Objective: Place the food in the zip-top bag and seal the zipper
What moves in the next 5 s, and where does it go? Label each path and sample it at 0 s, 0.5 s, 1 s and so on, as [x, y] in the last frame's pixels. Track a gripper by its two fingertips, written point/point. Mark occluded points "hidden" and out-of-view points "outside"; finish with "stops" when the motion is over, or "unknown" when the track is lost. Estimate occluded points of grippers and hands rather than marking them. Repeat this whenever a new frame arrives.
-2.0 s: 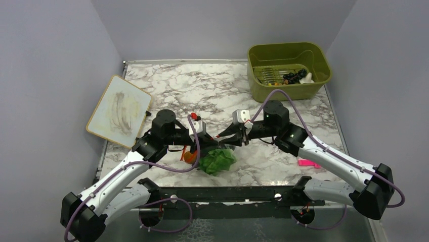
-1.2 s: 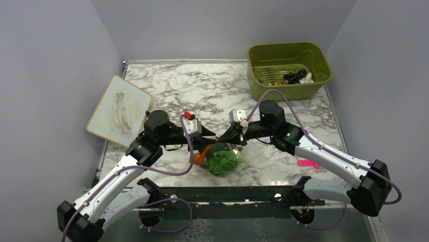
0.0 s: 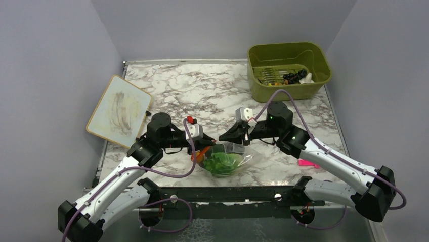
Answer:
clear zip-top bag with vegetables: [221, 159] [219, 159] [219, 158] [219, 156] [218, 155] [216, 158] [211, 159] [211, 158] [210, 155] [212, 155] [217, 158]
robot's right gripper: [219, 139]/[219, 138] [221, 147]/[219, 135] [212, 141]/[212, 140] [215, 140]/[215, 139] [218, 140]/[218, 139] [219, 144]/[219, 140] [213, 142]/[213, 130] [212, 146]/[211, 133] [206, 141]/[206, 138] [212, 140]/[212, 139] [218, 143]/[218, 142]

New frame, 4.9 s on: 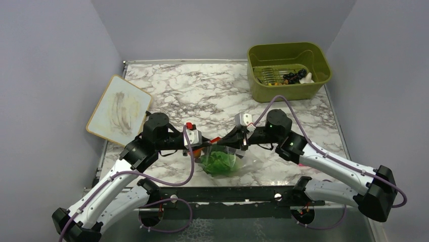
clear zip-top bag with vegetables: [217, 158] [214, 160] [205, 153] [202, 150] [201, 151] [201, 152] [202, 151] [203, 147] [200, 145] stops
robot's left gripper: [211, 141]/[211, 142] [209, 144]/[209, 145] [209, 137]/[209, 138] [208, 135]/[208, 136] [210, 136]/[210, 137] [209, 136]/[209, 137] [209, 136]/[209, 137] [208, 131]/[208, 133] stops
robot's right gripper: [217, 143]/[217, 142] [219, 145]/[219, 144] [218, 146]/[218, 145] [215, 147]/[215, 138] [214, 144]/[214, 134] [212, 137]/[212, 136] [217, 132]/[217, 131] [226, 126]/[226, 125] [236, 119]/[237, 118] [227, 133]/[228, 121] [209, 139]/[208, 127]

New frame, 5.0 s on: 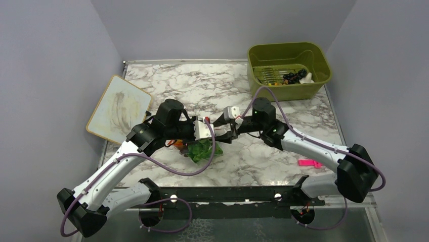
clear zip-top bag with vegetables: [198, 146] [198, 145] [200, 146] [200, 146] [200, 148] [204, 147] [206, 144] [209, 140] stops
robot's right gripper: [209, 139]/[208, 127] [204, 131]/[204, 129] [206, 132]/[206, 128] [209, 134]/[209, 126] [207, 131]/[207, 130] [213, 126]/[213, 125] [218, 120]/[219, 119] [223, 114]/[223, 113] [222, 108]/[223, 108] [227, 115]/[230, 106] [219, 129]/[218, 117]

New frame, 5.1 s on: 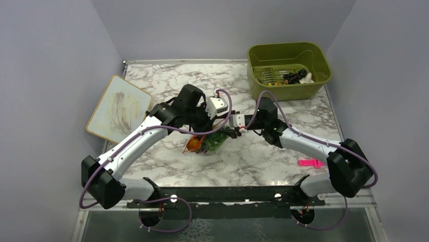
clear zip-top bag with vegetables: [208, 138] [207, 138] [210, 133] [215, 131] [219, 129] [220, 128] [218, 118] [221, 129] [224, 136] [223, 129] [208, 122]
robot's left gripper: [212, 129]/[212, 130] [211, 129]/[212, 129] [207, 125]/[208, 126] [204, 125]/[204, 126] [200, 128]/[200, 129] [197, 124]/[198, 125] [193, 108]/[193, 109] [197, 125]/[198, 126] [199, 125]/[200, 125] [196, 116]/[197, 117] [181, 104]/[197, 110]
robot's right gripper: [215, 130]/[214, 119] [212, 126]/[212, 125] [217, 118]/[217, 117] [225, 113]/[226, 113] [231, 111]/[231, 110] [233, 110]/[233, 109] [236, 108]/[236, 107] [237, 135]/[237, 134] [232, 115]/[233, 113] [234, 105]/[244, 95] [242, 105]/[259, 97]

